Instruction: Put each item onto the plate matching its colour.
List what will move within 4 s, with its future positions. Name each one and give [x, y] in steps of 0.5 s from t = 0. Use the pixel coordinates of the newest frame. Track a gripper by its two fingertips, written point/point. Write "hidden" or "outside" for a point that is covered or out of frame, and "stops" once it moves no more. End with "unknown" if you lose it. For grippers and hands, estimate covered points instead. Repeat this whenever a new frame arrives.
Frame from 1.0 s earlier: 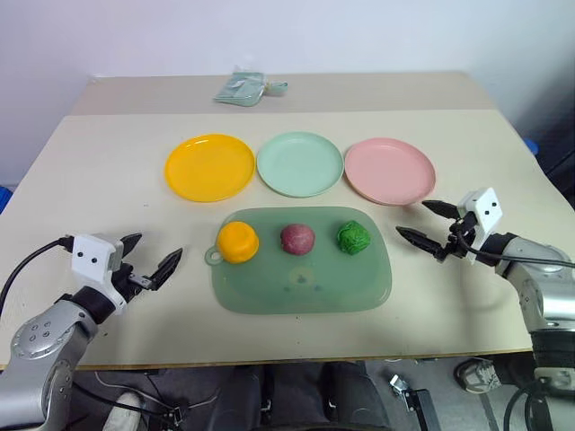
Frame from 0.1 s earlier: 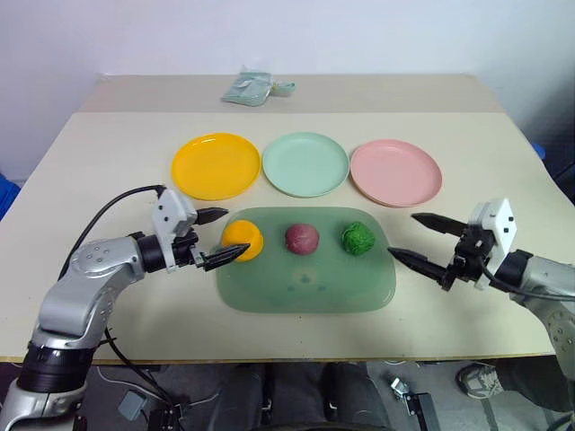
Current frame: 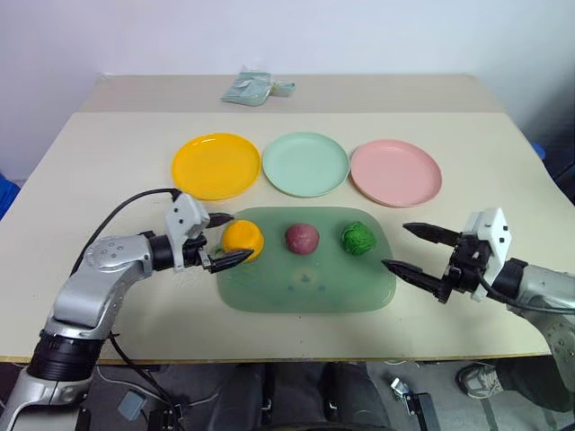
yellow bell pepper: [243, 241] [227, 210] [212, 180] [199, 155] stops
purple-red round vegetable: [302, 239] [300, 239] [299, 239] [297, 239] [342, 205] [387, 171] stops
green cabbage: [358, 238] [356, 238] [354, 237] [352, 236] [354, 234] [355, 233] [330, 213] [303, 188] [274, 163]
left gripper: [234, 216]/[254, 251] [220, 193]/[244, 226] [206, 170]/[233, 201] [222, 196]/[243, 232] [239, 215]/[259, 252] [255, 234]/[275, 273] [243, 225]/[267, 259] [225, 215]/[254, 243] [210, 207]/[243, 229]
right gripper: [402, 224]/[381, 260] [374, 222]/[352, 257] [345, 219]/[323, 253] [316, 215]/[293, 248] [352, 188]/[336, 212] [388, 162]/[379, 176] [361, 159]/[345, 170] [328, 158]/[308, 169] [311, 136]/[283, 161]

